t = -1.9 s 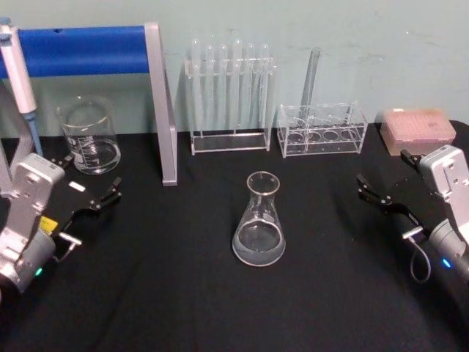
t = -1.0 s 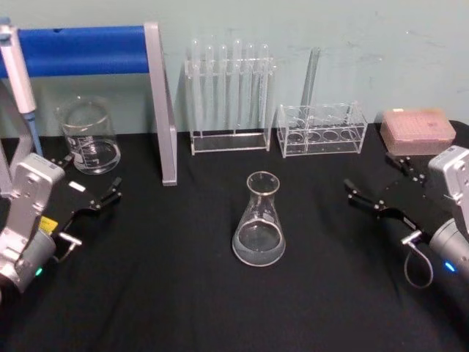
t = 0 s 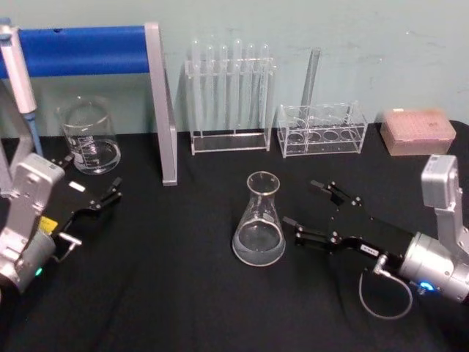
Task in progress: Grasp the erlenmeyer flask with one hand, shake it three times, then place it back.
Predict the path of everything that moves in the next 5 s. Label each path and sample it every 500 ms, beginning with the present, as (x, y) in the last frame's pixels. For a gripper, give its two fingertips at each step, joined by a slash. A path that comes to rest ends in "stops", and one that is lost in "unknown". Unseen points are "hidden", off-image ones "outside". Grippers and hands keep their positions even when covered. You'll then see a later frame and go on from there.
robot's right gripper: (287, 221)/(313, 187) (269, 215)/(295, 183) (255, 214)/(279, 182) (251, 214)/(274, 181) (247, 213)/(271, 181) (246, 212)/(270, 180) (246, 212)/(270, 180) (247, 210)/(269, 181) (252, 203)/(263, 187) stops

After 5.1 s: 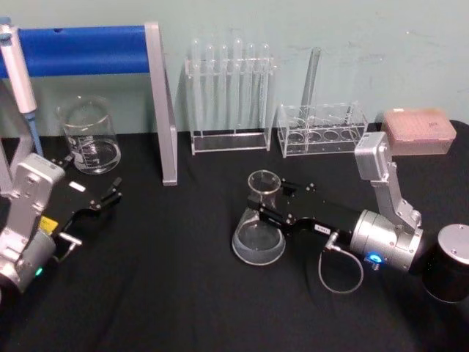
glass erlenmeyer flask: (260, 221) (285, 180) (317, 155) (330, 154) (296, 164) (291, 164) (297, 162) (356, 154) (372, 158) (278, 175) (251, 186)
robot's right gripper: (254, 199)/(265, 185) (278, 156)/(294, 146) (319, 124)/(339, 117) (332, 127)/(353, 121) (298, 132)/(318, 124) (225, 161)/(242, 148) (260, 142)/(279, 132) (360, 126)/(382, 121) (372, 129)/(394, 124) (272, 149)/(291, 138) (232, 165)/(249, 152)

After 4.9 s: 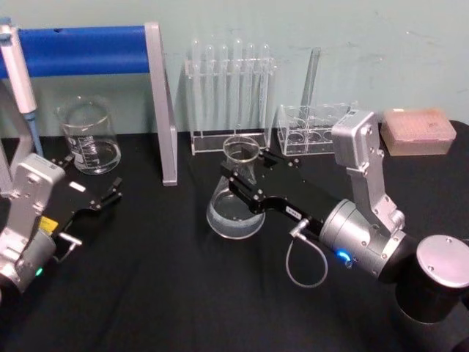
glass erlenmeyer flask: (237, 191) (304, 166) (394, 161) (339, 169) (284, 177) (270, 174) (365, 162) (387, 160) (351, 164) (305, 168) (278, 176)
robot's right gripper: (229, 166)/(246, 153) (303, 139)/(323, 131) (396, 133)/(419, 128) (356, 134)/(377, 128) (251, 156)/(269, 144) (263, 147)/(282, 136) (375, 131)/(397, 126) (399, 131)/(422, 128) (306, 139)/(326, 130) (268, 145)/(286, 135) (277, 146)/(294, 135)

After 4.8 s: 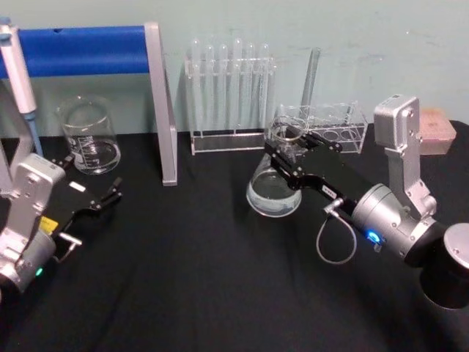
glass erlenmeyer flask: (278, 171) (277, 182) (277, 194) (276, 203) (274, 211) (273, 217) stops
robot's right gripper: (273, 145)/(290, 134) (279, 152)/(296, 142) (274, 168)/(290, 156) (271, 181)/(286, 169) (269, 188)/(283, 175) (267, 194)/(280, 181) (266, 198)/(280, 185) (266, 199)/(280, 186) (266, 199)/(279, 187) (266, 200)/(279, 187) (260, 206)/(284, 183)

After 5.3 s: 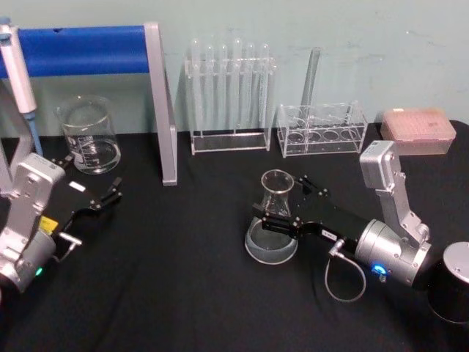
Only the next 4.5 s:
robot's right gripper: (258, 209)/(288, 180) (258, 208)/(288, 180) (260, 214)/(289, 184) (286, 218)/(316, 189) (331, 195)/(368, 175) (357, 161)/(400, 152) (357, 169)/(399, 162) (352, 171)/(393, 162) stops

